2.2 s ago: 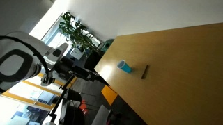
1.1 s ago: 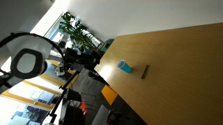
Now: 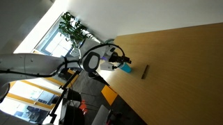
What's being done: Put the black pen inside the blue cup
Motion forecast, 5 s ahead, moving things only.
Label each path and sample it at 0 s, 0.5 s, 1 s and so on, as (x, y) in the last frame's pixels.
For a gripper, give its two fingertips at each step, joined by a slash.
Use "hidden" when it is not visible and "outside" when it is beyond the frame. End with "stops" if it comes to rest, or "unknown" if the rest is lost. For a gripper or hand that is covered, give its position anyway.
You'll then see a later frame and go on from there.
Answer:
black pen: (145, 72) (145, 72) (145, 72) (145, 72) (145, 72) (145, 72) (145, 72) (145, 72) (146, 72) (146, 66) (146, 60)
gripper: (130, 62)/(122, 62) (142, 62)/(133, 62) (147, 65)/(138, 65) (148, 66)/(139, 65) (150, 68)/(141, 67) (152, 69)/(142, 68) (151, 69)/(145, 68) (150, 69)/(147, 69) (149, 69)/(148, 69) (148, 63)/(147, 63) (147, 56)/(146, 56)

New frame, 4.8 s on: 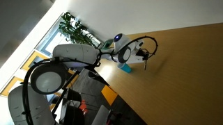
black pen: (146, 62) (145, 58) (141, 58) (137, 61) (137, 61) (136, 61) (132, 60) (127, 59) (123, 59) (121, 58) (119, 59)
gripper: (147, 59)/(146, 59) (146, 54)/(145, 54) (143, 55)/(142, 55) (138, 58)/(137, 58) (138, 58)/(136, 58) (137, 58)/(135, 59) (132, 57)/(131, 58) (127, 57)/(126, 57) (122, 56)/(121, 57) (120, 54)/(119, 55) (116, 55)/(116, 56)

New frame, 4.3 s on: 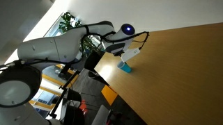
black pen: (122, 58) (120, 59) (118, 60) (115, 60) (112, 62) (112, 62) (114, 60) (115, 58) hidden hidden hidden
gripper: (120, 55)/(119, 55) (117, 55)/(116, 56) (117, 56)/(116, 57) (112, 58)/(111, 59) (109, 59)/(108, 60) (109, 61)/(109, 62) (110, 57)/(110, 58) (114, 57)/(114, 58) (115, 61)/(115, 62) (115, 61)/(113, 66) (114, 57)/(111, 65)

